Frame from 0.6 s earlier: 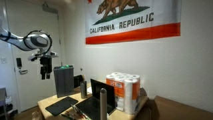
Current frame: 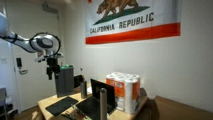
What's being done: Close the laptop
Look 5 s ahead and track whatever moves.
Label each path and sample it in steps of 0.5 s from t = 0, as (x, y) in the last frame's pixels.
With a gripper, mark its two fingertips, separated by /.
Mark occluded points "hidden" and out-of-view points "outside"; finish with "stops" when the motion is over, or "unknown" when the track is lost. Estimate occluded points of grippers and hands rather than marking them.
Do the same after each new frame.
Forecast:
gripper: (57, 79)/(51, 80) (80, 78)/(71, 79) (91, 76)/(83, 77) (97, 75)/(90, 76) (99, 79)/(92, 80) (99, 82)/(93, 83) (99, 82)/(92, 83) (94, 82)/(87, 82) (92, 83)/(85, 83) (90, 87)/(83, 85) (85, 92)/(78, 89)

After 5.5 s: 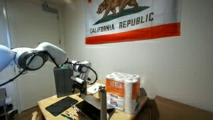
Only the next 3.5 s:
gripper: (80, 97)/(73, 93) (78, 104)/(71, 101) (77, 100)/(70, 97) (87, 84)/(80, 85) (91, 95)/(84, 95) (90, 98)/(83, 98) (87, 103)/(80, 102) (82, 109)/(75, 107)

